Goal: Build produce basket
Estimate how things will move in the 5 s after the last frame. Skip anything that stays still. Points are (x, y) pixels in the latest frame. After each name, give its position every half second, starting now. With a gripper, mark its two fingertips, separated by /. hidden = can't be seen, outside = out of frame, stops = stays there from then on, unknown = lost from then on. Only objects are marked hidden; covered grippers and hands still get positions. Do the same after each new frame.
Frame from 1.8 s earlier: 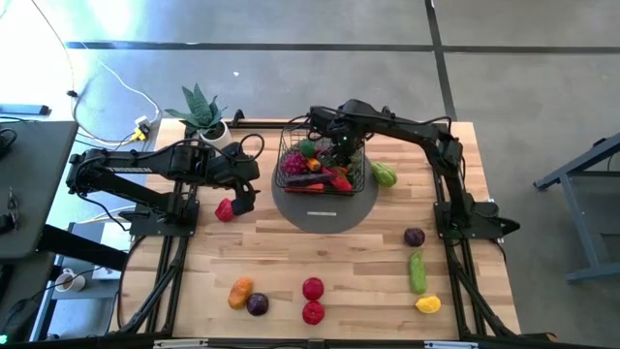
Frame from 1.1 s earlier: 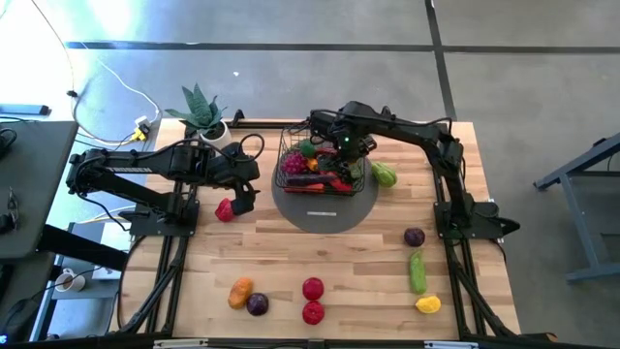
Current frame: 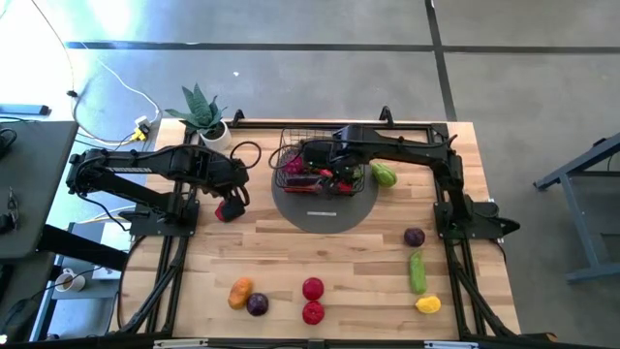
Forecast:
green cucumber: (418, 272) (418, 272) (418, 272) (418, 272) (418, 272) (418, 272) (418, 272) (418, 273) (418, 273) (399, 258) (368, 232)
robot's right gripper: (331, 185)/(343, 170) (337, 189)/(346, 170) (352, 192)/(360, 172) (389, 198)/(403, 184) (405, 219)/(423, 212) (401, 246)/(418, 241) (410, 263)/(429, 260) (408, 274)/(427, 272) (411, 277)/(426, 274) (403, 283)/(411, 280) (368, 264)/(376, 260)

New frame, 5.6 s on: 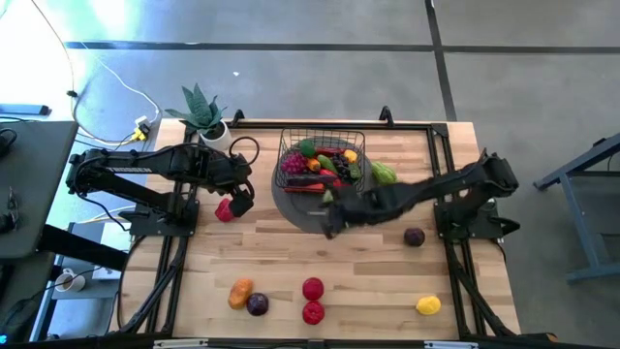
green cucumber: (331, 202) (323, 163) (329, 144) (337, 143) stops
robot's left gripper: (241, 181)/(250, 197) (241, 181)/(250, 197) (241, 181)/(250, 197) (241, 181)/(250, 197) (241, 181)/(251, 196) (241, 181)/(251, 196) (241, 189)/(251, 203) (236, 198)/(248, 212) (231, 211)/(244, 223) (220, 213)/(234, 224) (215, 207)/(227, 220)
robot's right gripper: (330, 218)/(337, 214) (322, 176)/(328, 170) (334, 146)/(338, 139) (337, 148)/(340, 141) (341, 149)/(344, 140) (345, 150)/(352, 136) (330, 158)/(337, 144) (329, 179)/(335, 164) (328, 197)/(332, 181) stops

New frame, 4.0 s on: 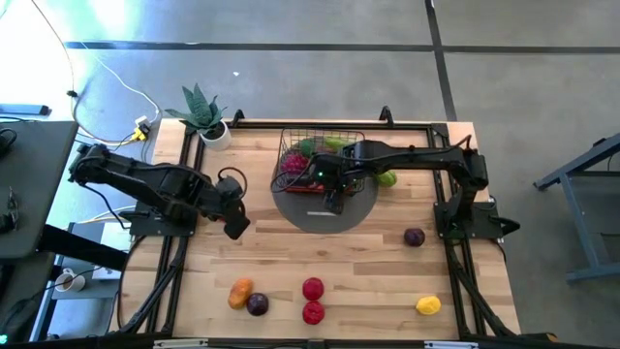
red bell pepper: hidden hidden hidden (226, 209) (226, 209) (226, 209) (226, 212) (227, 213) (229, 214) (239, 206) (250, 193)
robot's left gripper: (231, 211)/(244, 223) (220, 213)/(234, 224) (215, 207)/(227, 220) (220, 201)/(231, 215) (223, 197)/(234, 210) (221, 200)/(231, 213) (221, 204)/(234, 218) (221, 201)/(234, 218) (223, 205)/(235, 219) (228, 206)/(235, 216) (247, 188)/(255, 198)

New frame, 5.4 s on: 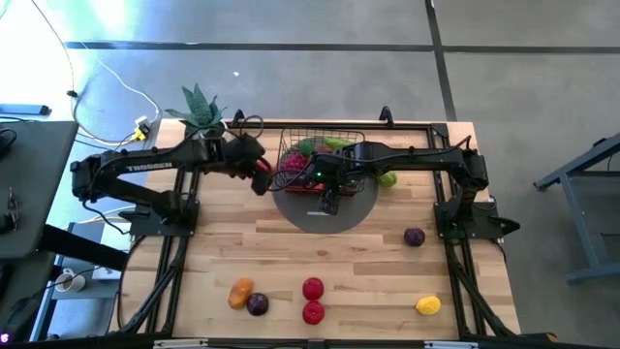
red bell pepper: (261, 169) (277, 151) (287, 135) (294, 140) (298, 148) (302, 158) stops
robot's left gripper: (261, 167)/(269, 176) (277, 147)/(285, 156) (287, 128)/(295, 139) (295, 139)/(302, 150) (298, 142)/(305, 154) (295, 135)/(304, 148) stops
robot's right gripper: (321, 197)/(326, 181) (314, 195)/(321, 180) (314, 194)/(321, 179) (314, 194)/(321, 179) (319, 190)/(326, 175) (326, 183)/(333, 169) (339, 167)/(348, 153) (360, 151)/(372, 140) (374, 143)/(386, 134) (380, 157)/(391, 149) (376, 163)/(386, 156)

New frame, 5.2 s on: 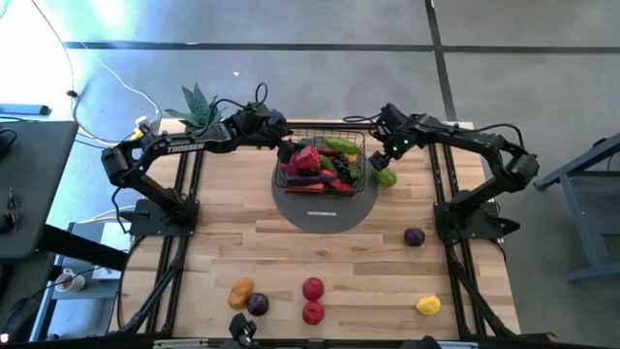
light green chayote: (384, 174) (384, 174) (387, 174) (390, 175) (393, 167) (389, 149) (368, 134) (343, 140) (331, 151) (328, 156) (327, 157)
robot's left gripper: (293, 133)/(303, 146) (293, 133)/(303, 146) (293, 133)/(303, 146) (293, 133)/(303, 146) (293, 133)/(303, 146) (293, 133)/(303, 146) (293, 133)/(303, 146) (283, 129)/(295, 142) (273, 144)/(286, 157) (277, 154)/(288, 168) (272, 168)/(283, 183)
robot's right gripper: (375, 164)/(385, 156) (374, 165)/(383, 157) (373, 172)/(382, 165) (379, 171)/(384, 167) (384, 166)/(389, 163) (381, 140)/(386, 137) (362, 120)/(366, 118) (334, 129)/(338, 126) (321, 141)/(325, 138) (318, 146)/(324, 142) (315, 144)/(324, 135)

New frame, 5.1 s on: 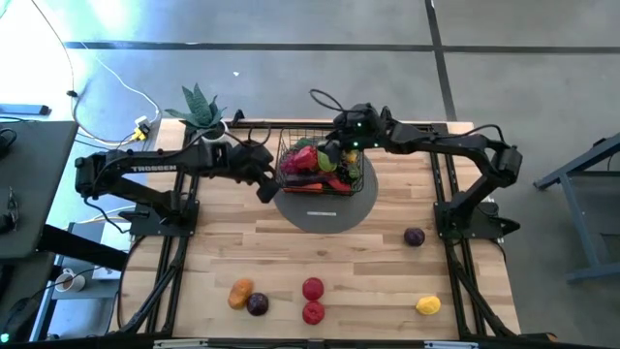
robot's left gripper: (270, 171)/(281, 186) (262, 187)/(271, 205) (256, 206)/(262, 226) (254, 217)/(257, 239) (253, 220)/(255, 243) (254, 220)/(255, 243) (254, 220)/(255, 243) (254, 219)/(256, 242) stops
robot's right gripper: (315, 148)/(324, 139) (312, 172)/(320, 163) (311, 218)/(320, 207) (339, 239)/(353, 229) (373, 252)/(389, 243) (398, 241)/(417, 233) (404, 242)/(421, 232) (408, 244)/(424, 233) (408, 241)/(425, 233) (407, 241)/(423, 234) (403, 239)/(419, 234)

